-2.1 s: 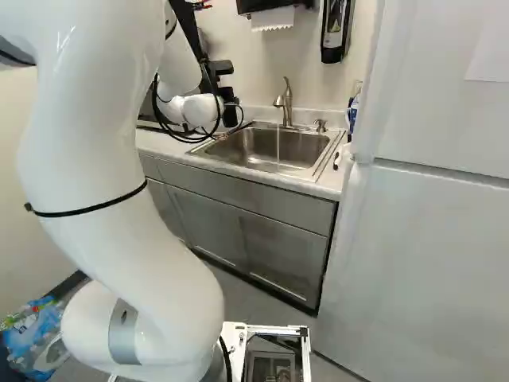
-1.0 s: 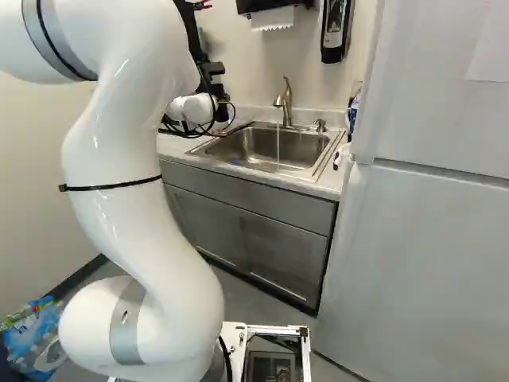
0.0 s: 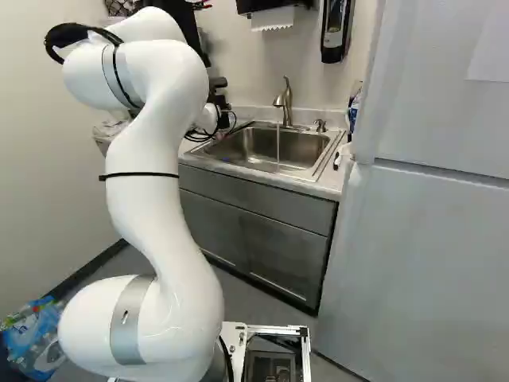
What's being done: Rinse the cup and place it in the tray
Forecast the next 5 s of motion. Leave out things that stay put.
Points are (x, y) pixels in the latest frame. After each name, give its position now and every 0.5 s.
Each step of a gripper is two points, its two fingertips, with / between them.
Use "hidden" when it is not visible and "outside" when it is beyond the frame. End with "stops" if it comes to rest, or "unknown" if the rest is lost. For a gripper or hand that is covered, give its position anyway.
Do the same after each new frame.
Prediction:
black robot gripper: (212, 106)/(230, 107) (212, 108)/(230, 110) (210, 108)/(232, 110) (206, 106)/(235, 108) (204, 101)/(235, 103) (202, 93)/(235, 95) (201, 88)/(234, 90) (204, 82)/(238, 84) (208, 76)/(242, 78) (211, 70)/(246, 72) (222, 69)/(257, 71)

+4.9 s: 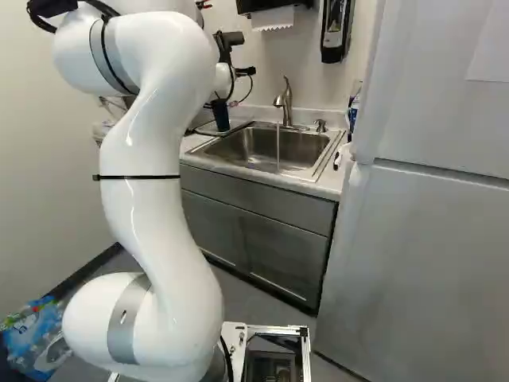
black robot gripper: (220, 69)/(254, 71) (230, 68)/(265, 70) (240, 62)/(275, 64) (249, 59)/(283, 61) (253, 63)/(286, 65) (254, 68)/(287, 70) (254, 71)/(287, 73) (254, 72)/(287, 75) stops

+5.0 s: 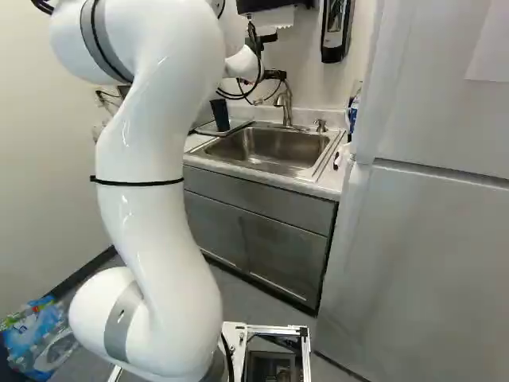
dark blue cup: (220, 115) (220, 115) (220, 115) (220, 115) (220, 115) (220, 115) (220, 115) (222, 115) (224, 115) (235, 114) (228, 113)
metal faucet handle: (288, 88) (288, 88) (288, 88) (288, 88) (288, 88) (288, 88) (288, 88) (289, 89) (292, 89) (302, 88) (290, 87)
black robot gripper: (251, 75)/(285, 77) (251, 76)/(287, 79) (254, 80)/(293, 84) (252, 97)/(293, 102) (247, 118)/(292, 123) (247, 122)/(290, 127) stops

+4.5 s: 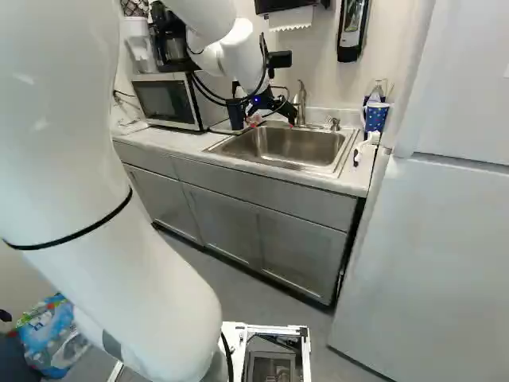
dark blue cup: (235, 114) (228, 113) (220, 112) (209, 111) (213, 111) (213, 111) (213, 111) (213, 111) hidden (213, 111) (213, 111)
metal faucet handle: (302, 88) (290, 87) (278, 86) hidden (269, 85) stops
black robot gripper: (247, 122)/(290, 127) (247, 122)/(290, 127) (247, 122)/(290, 127) (247, 122)/(290, 127) (247, 122)/(290, 127) (245, 124)/(289, 129) (243, 127)/(287, 132) (238, 132)/(283, 137) (229, 143)/(277, 147) (219, 155)/(268, 159) (210, 167)/(262, 170)

